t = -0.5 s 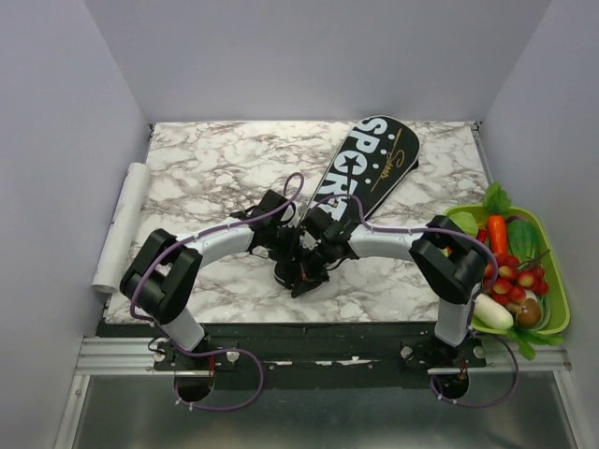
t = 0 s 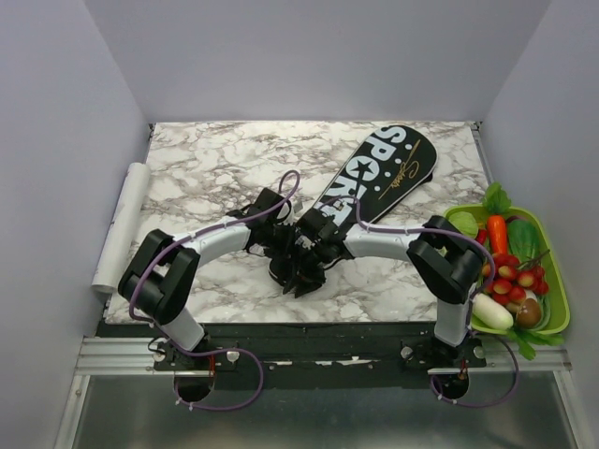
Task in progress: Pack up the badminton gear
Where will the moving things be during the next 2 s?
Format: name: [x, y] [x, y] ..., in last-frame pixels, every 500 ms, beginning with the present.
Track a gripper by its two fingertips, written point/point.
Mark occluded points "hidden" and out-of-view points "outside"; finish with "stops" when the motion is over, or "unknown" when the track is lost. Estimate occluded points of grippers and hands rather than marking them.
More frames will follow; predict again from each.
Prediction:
robot's left gripper: [297, 262]/[297, 262] [297, 253]/[300, 254] [273, 229]/[281, 231] [247, 243]/[270, 244] [245, 230]/[275, 232]
robot's right gripper: [283, 292]/[294, 296] [300, 256]/[317, 260] [318, 255]/[335, 260] [320, 235]/[339, 235] [332, 215]/[357, 210]

